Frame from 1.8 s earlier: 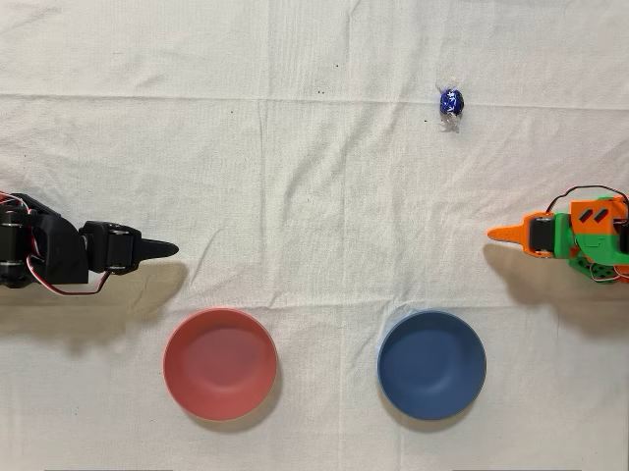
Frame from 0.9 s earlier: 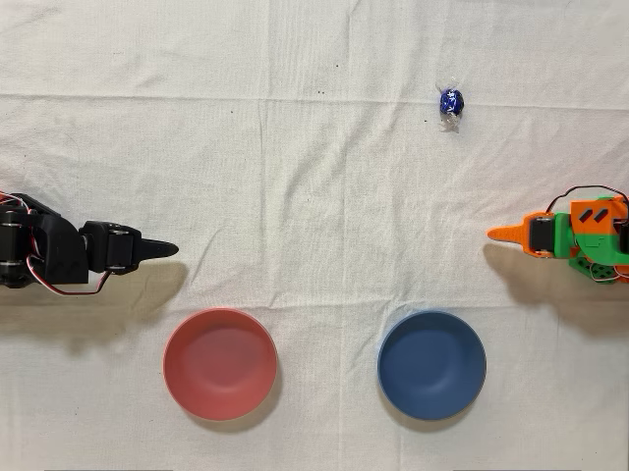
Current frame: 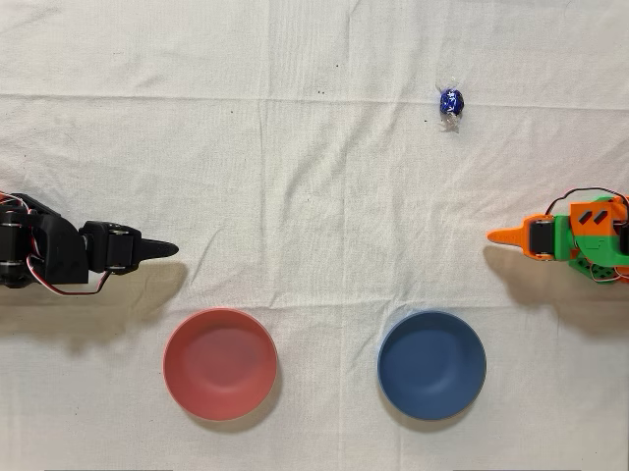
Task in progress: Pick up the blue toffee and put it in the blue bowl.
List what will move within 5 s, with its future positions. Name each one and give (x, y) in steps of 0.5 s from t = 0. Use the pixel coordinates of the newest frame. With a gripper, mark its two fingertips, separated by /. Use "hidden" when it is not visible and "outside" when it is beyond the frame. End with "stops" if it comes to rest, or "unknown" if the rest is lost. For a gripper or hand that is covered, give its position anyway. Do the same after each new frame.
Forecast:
gripper: (487, 238)/(487, 238) (490, 236)/(490, 236) (484, 218)/(484, 218) (470, 172)/(470, 172) (466, 132)/(466, 132) (473, 108)/(469, 106) (474, 113)/(450, 95) (469, 124)/(444, 102) (461, 117)/(437, 96) (454, 117)/(430, 98) (453, 115)/(441, 106)

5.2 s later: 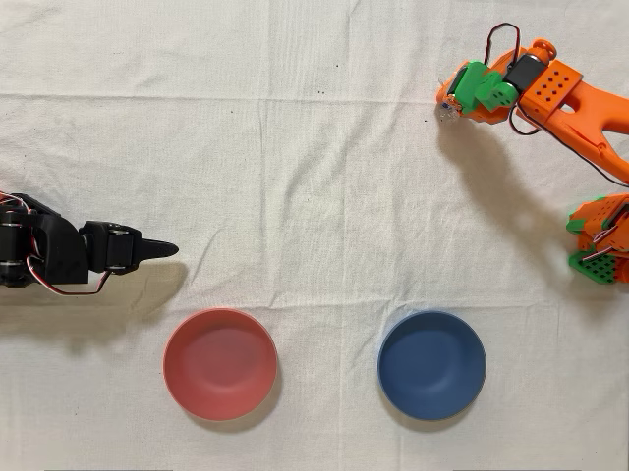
blue wrapped toffee: (449, 98) (449, 89) (424, 131) (436, 262) (437, 320) (429, 329) (422, 337) stops
gripper: (453, 114)/(441, 105) (454, 106)/(441, 96) (427, 151)/(413, 145) (428, 266)/(414, 268) (465, 355)/(453, 365) (450, 356)/(439, 367) (445, 355)/(423, 377) (446, 344)/(413, 376) (451, 297)/(449, 298) (478, 245)/(478, 245) (490, 236)/(490, 236)

